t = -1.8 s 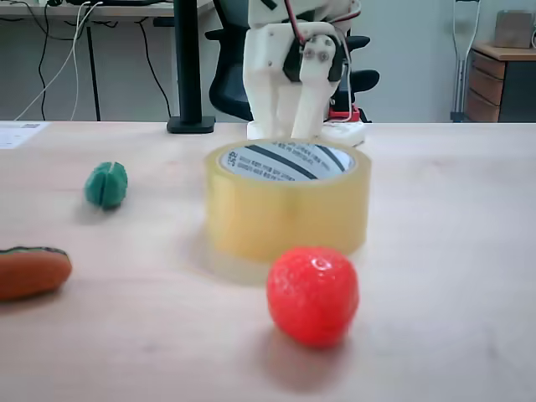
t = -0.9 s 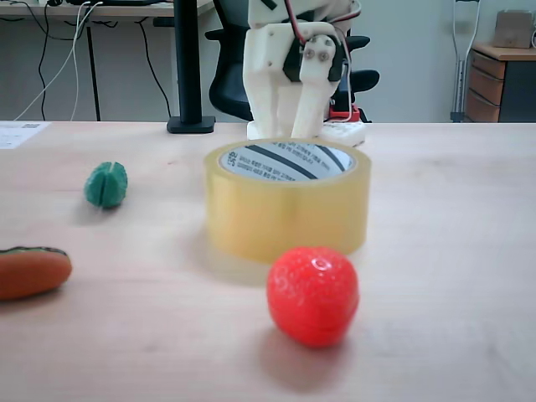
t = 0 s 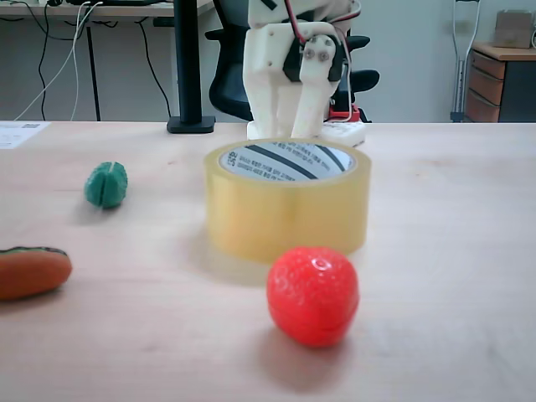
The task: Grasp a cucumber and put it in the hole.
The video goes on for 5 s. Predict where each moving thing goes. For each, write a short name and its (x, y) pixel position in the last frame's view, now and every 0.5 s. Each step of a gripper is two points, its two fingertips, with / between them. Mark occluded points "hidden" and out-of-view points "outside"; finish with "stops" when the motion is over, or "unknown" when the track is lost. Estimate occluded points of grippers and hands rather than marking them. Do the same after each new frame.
roll of clear packing tape: (287, 201) (287, 201) (287, 201) (287, 201) (285, 207) (280, 216) stops
white robot gripper: (271, 168)/(286, 168) (271, 168)/(286, 168) (271, 168)/(286, 168) (271, 168)/(286, 168) (253, 158)/(280, 162) (194, 128)/(257, 143) (117, 88)/(220, 118) (49, 92)/(196, 117) (59, 149)/(210, 136) (63, 183)/(214, 157) (59, 186)/(182, 174)

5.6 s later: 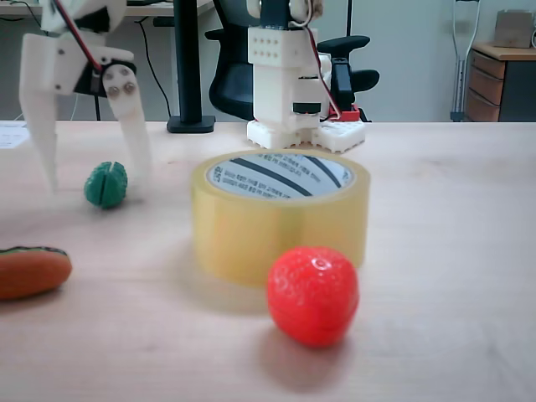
green toy cucumber: (106, 185) (98, 172) (90, 151) (87, 118) (138, 68) (237, 65) (273, 72) (287, 136) (276, 228) stops
white robot gripper: (54, 190)/(142, 194) (55, 179)/(124, 188) (58, 162)/(115, 170) (61, 130)/(113, 140) (106, 80)/(162, 98) (204, 78)/(263, 93) (240, 72)/(309, 86) (261, 59)/(368, 69) (259, 42)/(399, 50) (259, 49)/(362, 63) (270, 123)/(346, 128)

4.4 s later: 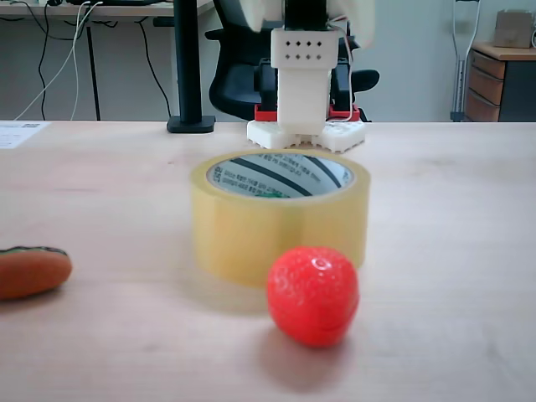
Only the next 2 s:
white robot gripper: (256, 32)/(365, 47) (270, 120)/(350, 126) (272, 134)/(332, 138) (275, 148)/(314, 150) (277, 162)/(296, 162)

